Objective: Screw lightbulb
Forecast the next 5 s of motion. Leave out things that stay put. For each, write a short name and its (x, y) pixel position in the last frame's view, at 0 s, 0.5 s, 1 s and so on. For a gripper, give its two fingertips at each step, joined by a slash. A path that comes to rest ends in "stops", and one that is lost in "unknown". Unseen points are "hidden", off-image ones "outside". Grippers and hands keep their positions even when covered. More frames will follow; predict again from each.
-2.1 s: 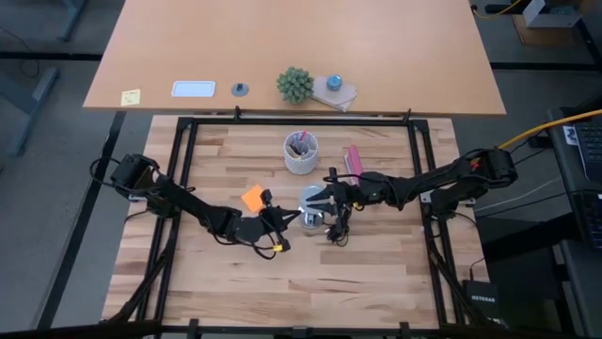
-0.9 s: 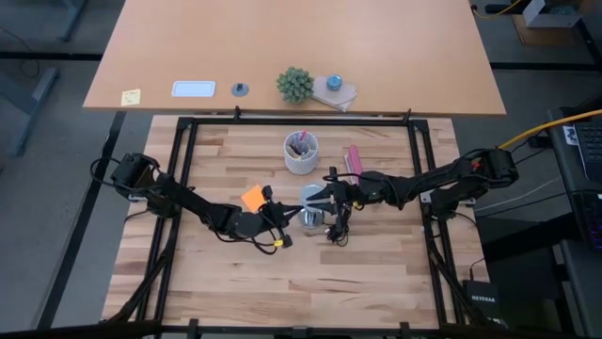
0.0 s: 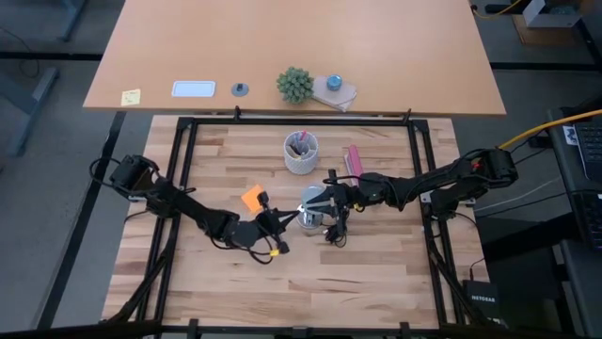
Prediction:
white lightbulb: (313, 200) (313, 200) (313, 200) (331, 207) (333, 193) (329, 182) (325, 184) (317, 184) (309, 184) (305, 183) (302, 182)
robot's left gripper: (299, 212)/(299, 212) (299, 213)/(299, 213) (299, 213)/(299, 213) (299, 213)/(299, 213) (299, 213)/(299, 213) (300, 194)/(300, 194) (308, 172)/(308, 172) (306, 174)/(306, 174) (306, 182)/(306, 182) (307, 184)/(307, 184) (308, 167)/(308, 167)
robot's right gripper: (307, 208)/(307, 203) (304, 206)/(304, 201) (304, 204)/(303, 199) (303, 202)/(303, 197) (303, 204)/(303, 199) (320, 188)/(321, 183) (344, 177)/(345, 172) (333, 180)/(334, 176) (312, 190)/(313, 186) (309, 187)/(310, 183) (317, 189)/(318, 185)

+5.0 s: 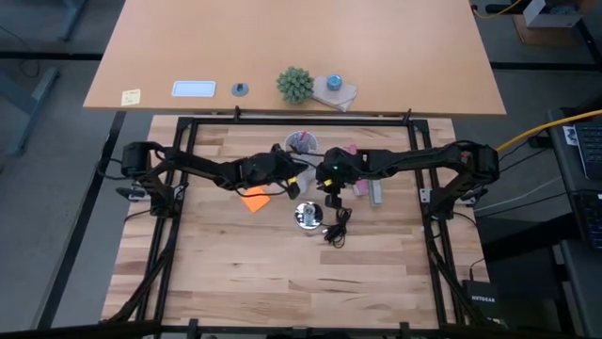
white lightbulb: (302, 182) (304, 180) (299, 174) (297, 175) (295, 174) (293, 173) (293, 169) (293, 166) stops
robot's left gripper: (308, 167)/(308, 167) (309, 176)/(309, 176) (291, 183)/(291, 183) (285, 190)/(285, 190) (285, 191)/(289, 195) (290, 189)/(294, 195) (286, 176)/(291, 181) (287, 180)/(292, 185) (280, 160)/(286, 164) (274, 151)/(280, 154) (279, 160)/(285, 163)
robot's right gripper: (317, 189)/(318, 185) (315, 188)/(315, 184) (315, 188)/(316, 184) (311, 177)/(312, 172) (311, 178)/(312, 171) (303, 180)/(304, 170) (301, 191)/(301, 182) (295, 178)/(296, 169) (294, 175)/(296, 166) (297, 171)/(299, 163) (298, 176)/(300, 168)

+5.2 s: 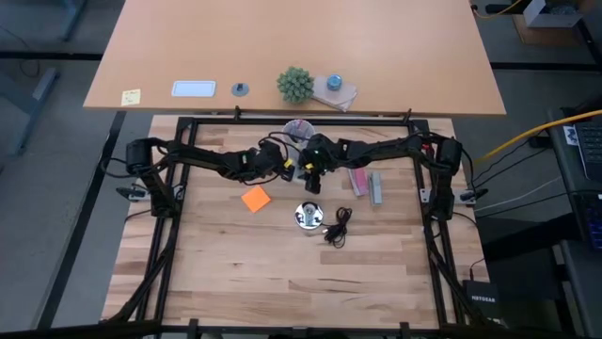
white lightbulb: (295, 166) (293, 178) (290, 183) (287, 186) (284, 186) (280, 186) (277, 185) (277, 185) (277, 185) (281, 187) (284, 189)
robot's left gripper: (280, 159)/(286, 162) (283, 165)/(288, 168) (283, 165)/(289, 169) (282, 165)/(287, 169) (281, 166)/(286, 170) (279, 165)/(285, 170) (268, 157)/(274, 162) (271, 153)/(276, 158) (264, 148)/(270, 153) (253, 155)/(259, 160) (256, 179)/(261, 184)
robot's right gripper: (298, 180)/(300, 171) (298, 189)/(301, 182) (299, 193)/(304, 185) (297, 200)/(301, 192) (297, 202)/(300, 194) (294, 201)/(298, 194) (283, 196)/(286, 188) (287, 198)/(290, 190) (284, 196)/(287, 188) (286, 197)/(289, 189) (289, 199)/(291, 191)

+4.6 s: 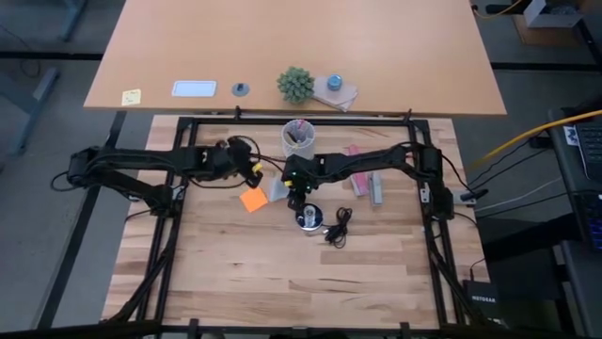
white lightbulb: (282, 187) (284, 189) (285, 189) (286, 189) (286, 189) (286, 189) (284, 187) (283, 179) (289, 171) (308, 157) (344, 134)
robot's left gripper: (251, 159)/(257, 164) (257, 182)/(262, 187) (266, 190)/(271, 195) (268, 190)/(273, 196) (264, 190)/(268, 196) (257, 201)/(258, 208) (255, 199)/(256, 206) stops
robot's right gripper: (287, 197)/(290, 189) (289, 200)/(291, 191) (291, 201)/(293, 193) (291, 201)/(294, 193) (291, 201)/(293, 193) (291, 200)/(293, 193) (289, 198)/(292, 190) (287, 183)/(289, 174) (299, 180)/(300, 171) (318, 170)/(320, 160) (352, 149)/(354, 138)

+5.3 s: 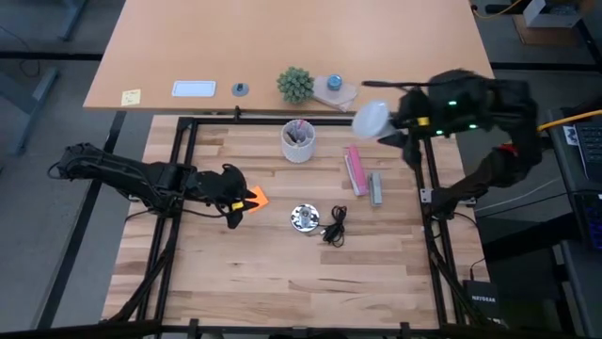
white lightbulb: (374, 121) (367, 141) (358, 161) (327, 177) (312, 198) (306, 198) (307, 199) (307, 199) (305, 201) stops
robot's left gripper: (256, 196)/(258, 203) (259, 196)/(261, 203) (265, 189)/(268, 196) (291, 186)/(295, 193) (293, 180)/(298, 186) (291, 174)/(295, 180) (279, 189)/(283, 196) (281, 199)/(286, 205) (282, 197)/(287, 203) stops
robot's right gripper: (378, 140)/(380, 129) (388, 141)/(391, 132) (348, 177)/(346, 168) (322, 191)/(322, 183) (310, 209)/(309, 200) (304, 209)/(303, 200) (304, 209)/(303, 200) (304, 208)/(303, 199) (301, 211)/(301, 202) stops

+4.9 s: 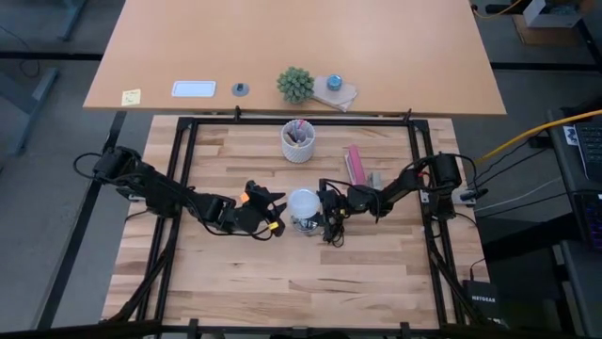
robot's left gripper: (286, 195)/(290, 201) (286, 195)/(290, 201) (286, 196)/(290, 202) (285, 202)/(289, 209) (293, 191)/(297, 198) (297, 189)/(300, 198) (293, 202)/(296, 210) (301, 189)/(303, 197) (303, 193)/(303, 193) (307, 199)/(307, 199) (307, 196)/(307, 196)

